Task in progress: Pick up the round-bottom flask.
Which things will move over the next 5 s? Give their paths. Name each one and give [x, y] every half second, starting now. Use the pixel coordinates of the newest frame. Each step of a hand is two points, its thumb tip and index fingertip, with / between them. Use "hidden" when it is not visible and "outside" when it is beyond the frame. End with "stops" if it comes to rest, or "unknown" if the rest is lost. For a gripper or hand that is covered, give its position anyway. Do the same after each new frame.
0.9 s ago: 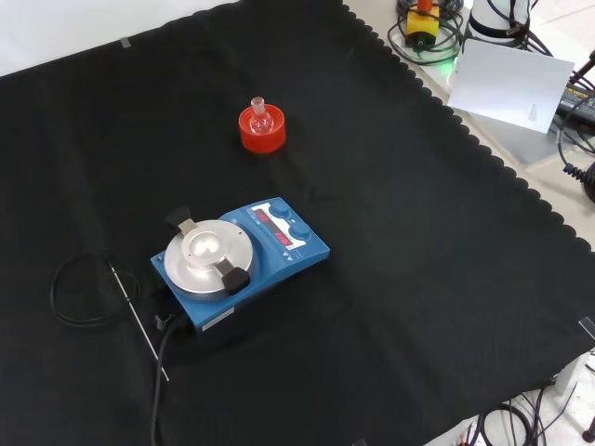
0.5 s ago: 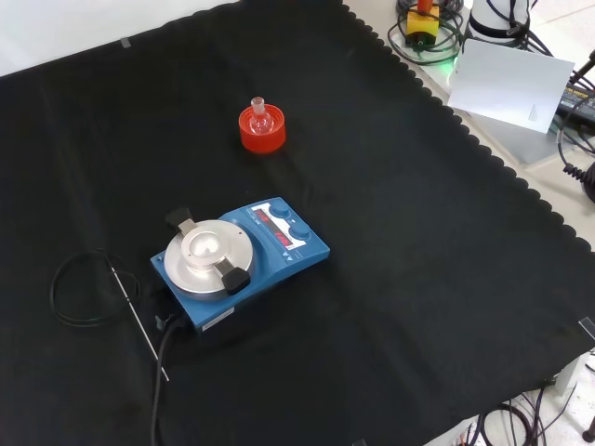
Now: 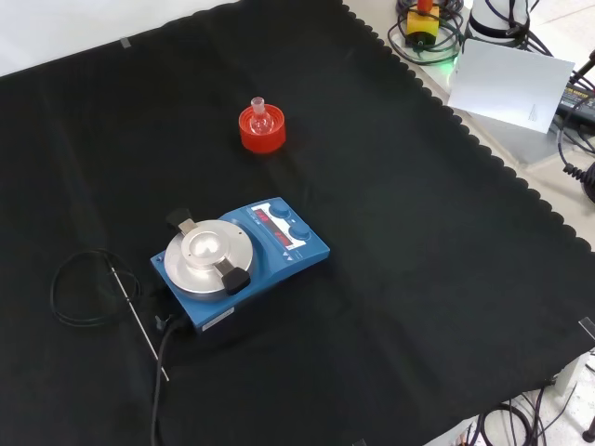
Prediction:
white five-fingered robot hand: outside outside outside outside [264, 56]/[207, 37] [270, 76]/[217, 64] [270, 86]/[227, 80] [270, 95]/[235, 94] [271, 102]/[235, 99] [273, 109]/[235, 105] [273, 112]/[235, 106]

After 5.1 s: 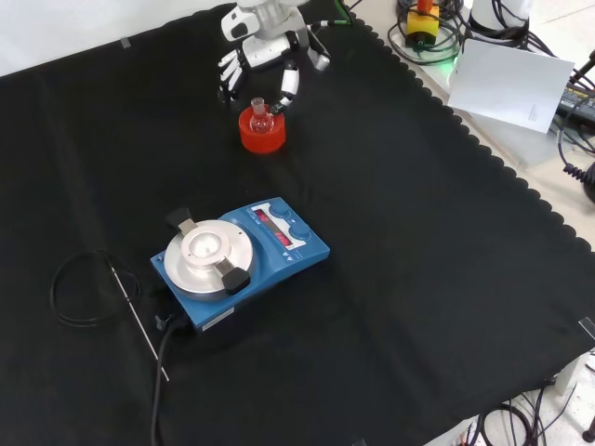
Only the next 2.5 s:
small glass round-bottom flask: [260, 117] [260, 117] [260, 117] [260, 117] [256, 111] [252, 101]
white five-fingered robot hand: [273, 112]/[235, 106] [269, 109]/[236, 102] [269, 111]/[237, 104] [271, 113]/[244, 108] [268, 107]/[241, 101] [263, 96]/[235, 90]

